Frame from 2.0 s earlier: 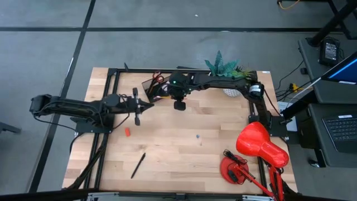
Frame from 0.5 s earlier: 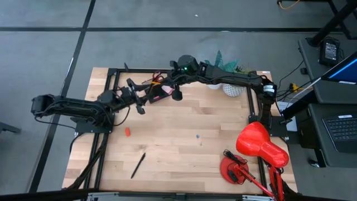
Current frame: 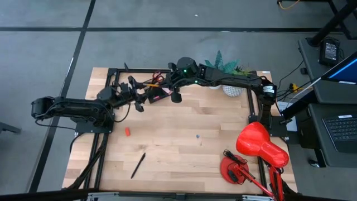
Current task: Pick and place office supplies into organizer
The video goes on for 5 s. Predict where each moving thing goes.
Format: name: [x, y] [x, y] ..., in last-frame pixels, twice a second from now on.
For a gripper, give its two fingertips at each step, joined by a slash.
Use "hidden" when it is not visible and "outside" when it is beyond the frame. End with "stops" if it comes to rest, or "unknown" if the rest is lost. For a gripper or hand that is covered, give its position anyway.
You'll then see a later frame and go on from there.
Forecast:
robot's left gripper: [151, 83]/[153, 90] [154, 83]/[156, 89] [155, 84]/[155, 85] [155, 86]/[155, 86] [152, 87]/[152, 88] [149, 87]/[150, 88] [149, 84]/[150, 85] [146, 80]/[147, 81] [146, 77]/[146, 78] [150, 80]/[150, 80] [151, 80]/[152, 81]
robot's right gripper: [159, 87]/[159, 86] [159, 87]/[159, 86] [159, 88]/[158, 87] [159, 90]/[158, 89] [163, 91]/[163, 84] [167, 101]/[167, 100] [171, 103]/[171, 103] [180, 101]/[180, 100] stops

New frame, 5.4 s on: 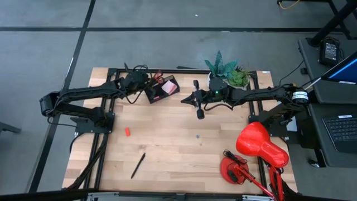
robot's left gripper: [150, 79]/[153, 81] [151, 68]/[154, 72] [148, 90]/[149, 94] [147, 112]/[149, 115] [135, 132]/[138, 134] [131, 136]/[135, 137] [126, 138]/[130, 138] [126, 137]/[130, 137] [125, 134]/[129, 134] stops

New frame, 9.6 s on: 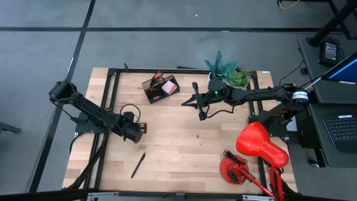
orange eraser: hidden hidden [147, 102] [151, 96] [155, 90] hidden hidden hidden hidden [155, 97] [155, 97]
robot's left gripper: [135, 129]/[137, 129] [141, 115]/[143, 116] [146, 106]/[148, 107] [151, 95]/[153, 96] [152, 92]/[154, 93] [153, 94]/[155, 95] [152, 93]/[156, 96] [156, 88]/[160, 92] [161, 108]/[163, 113] [156, 130]/[158, 134] [145, 150]/[148, 153]

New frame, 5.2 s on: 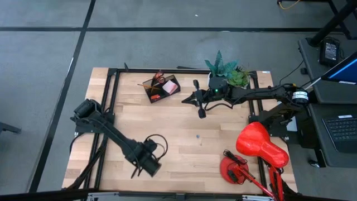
black pen: [138, 165] [138, 165] [138, 165] hidden [139, 167] [138, 166] hidden hidden [146, 118] [145, 110] [146, 103]
robot's left gripper: [143, 155]/[147, 159] [138, 162]/[142, 164] [140, 163]/[143, 166] [136, 163]/[140, 165] [136, 166]/[140, 168] [138, 167]/[139, 167] [139, 156]/[140, 156] [145, 124]/[146, 125] [148, 117]/[148, 117] [146, 105]/[146, 106] [148, 97]/[148, 97]
robot's right gripper: [182, 102]/[182, 102] [182, 103]/[182, 103] [182, 113]/[182, 113] [184, 128]/[184, 127] [186, 137]/[186, 137] [186, 138]/[186, 137] [187, 138]/[186, 137] [187, 138]/[186, 137] [187, 138]/[186, 137] [186, 137]/[186, 137] [184, 131]/[184, 131]

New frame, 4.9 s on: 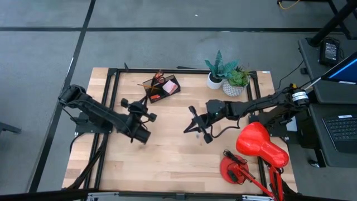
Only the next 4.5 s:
black pen: [145, 104] [149, 94] [152, 86] [151, 82] [151, 80] [153, 80] stops
robot's left gripper: [146, 97]/[147, 97] [155, 91]/[156, 92] [162, 85]/[162, 86] [154, 80]/[155, 80] [151, 78]/[151, 78] [153, 81]/[153, 81] [152, 82]/[153, 82] [151, 81]/[154, 83] [150, 77]/[153, 79] [162, 97]/[162, 100]
robot's right gripper: [184, 133]/[184, 133] [182, 123]/[181, 123] [181, 118]/[181, 117] [182, 119]/[182, 118] stops

